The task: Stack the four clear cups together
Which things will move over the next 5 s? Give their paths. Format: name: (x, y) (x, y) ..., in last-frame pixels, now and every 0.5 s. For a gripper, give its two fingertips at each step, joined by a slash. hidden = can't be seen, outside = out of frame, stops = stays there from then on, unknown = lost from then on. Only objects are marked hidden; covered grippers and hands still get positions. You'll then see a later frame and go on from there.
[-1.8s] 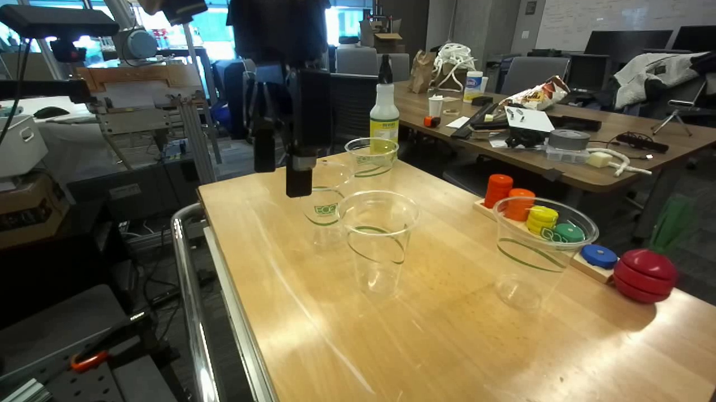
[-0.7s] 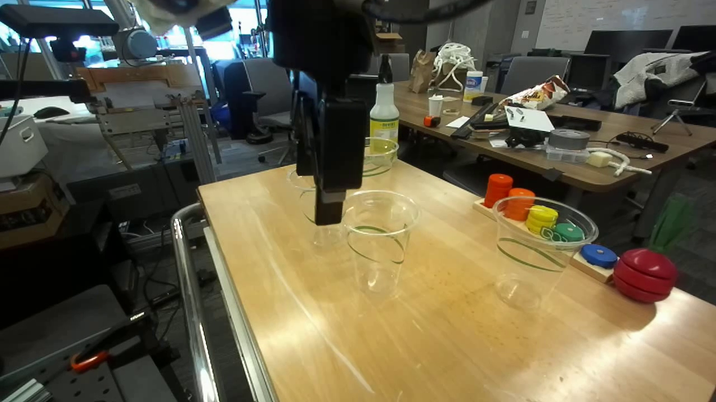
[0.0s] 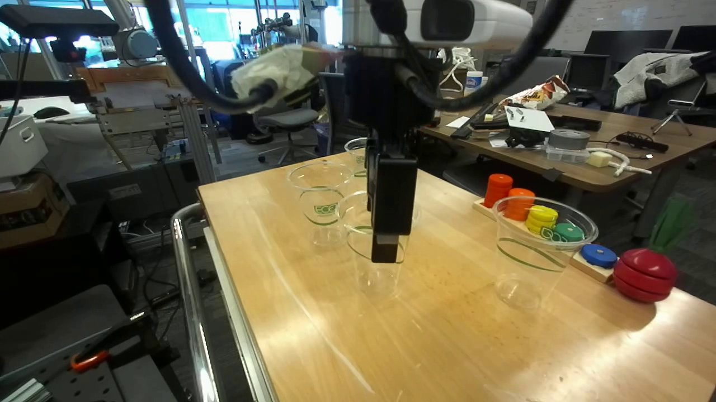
clear plastic cup: (378, 240) (378, 240) (379, 233) (390, 218) (415, 152) (467, 85) (524, 112) (558, 164) (549, 174) (530, 194) (535, 227)
black robot gripper: (384, 261)/(375, 209) (382, 262)/(381, 227) (376, 243)/(378, 231) (377, 228)/(380, 219) (404, 157)/(406, 148) (462, 76)/(462, 69) (526, 98)/(524, 90) (572, 148)/(565, 141) (565, 166)/(559, 158) (550, 188)/(541, 176) (561, 209)/(539, 174)

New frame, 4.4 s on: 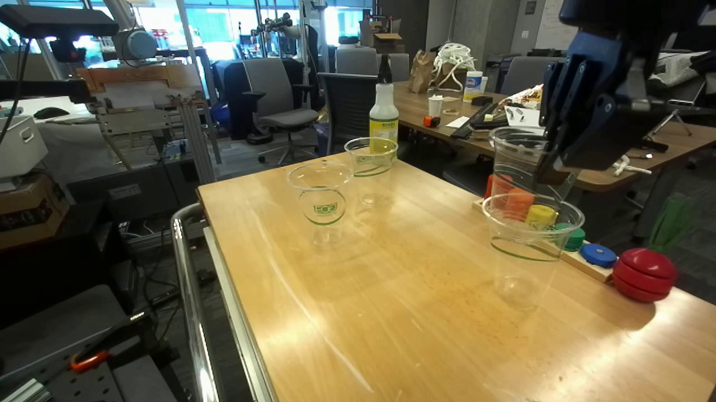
clear plastic cup: (529, 188) (534, 220) (538, 245) (538, 244) (532, 243) (533, 243) (530, 242) (528, 238) (526, 222) (472, 141) (391, 109)
clear plastic cup: (528, 249) (533, 250) (537, 251) (536, 251) (531, 250) (532, 250) (529, 249) (526, 245) (525, 229) (471, 148) (391, 116)
black robot gripper: (548, 184)/(541, 176) (559, 205)/(540, 175) (569, 223)/(538, 173) (575, 244)/(539, 182) (578, 274)/(543, 210) (570, 273)/(545, 227) (553, 254)/(543, 234) (547, 241)/(540, 231) (545, 219)/(538, 209) (490, 114)/(484, 107) (403, 71)/(399, 66)

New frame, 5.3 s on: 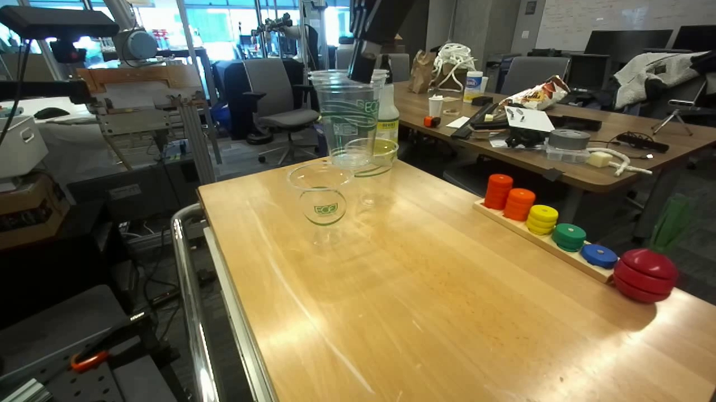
clear plastic cup: (349, 116) (326, 131) (327, 147) (326, 164) (323, 185) (326, 200) stops
clear plastic cup: (350, 122) (328, 137) (327, 153) (327, 169) (323, 189) (326, 203) stops
black robot gripper: (359, 82)/(355, 77) (337, 102)/(333, 97) (341, 123)/(336, 118) (340, 145)/(335, 140) (336, 166)/(327, 157) (352, 167)/(327, 154) (384, 138)/(336, 128) (411, 114)/(355, 108) (420, 115)/(369, 109) (415, 135)/(370, 124) (411, 154)/(372, 140)

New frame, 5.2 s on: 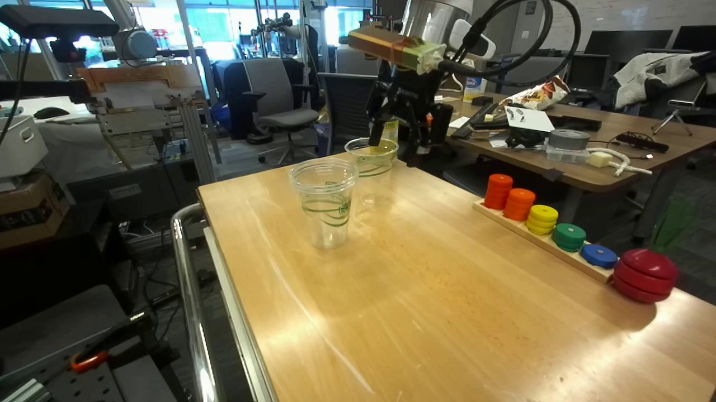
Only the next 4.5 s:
clear plastic cup: (371, 171) (375, 170) (376, 158) (373, 128) (349, 111) (322, 124) (318, 163) (324, 196) stops
black robot gripper: (409, 162)/(373, 146) (401, 163)/(384, 156) (394, 150)/(390, 148) (390, 116)/(385, 113) (362, 98)/(357, 94) (330, 114)/(325, 109) (329, 146)/(324, 139) (345, 174)/(336, 157) (327, 149)/(315, 126) (286, 92)/(279, 82)

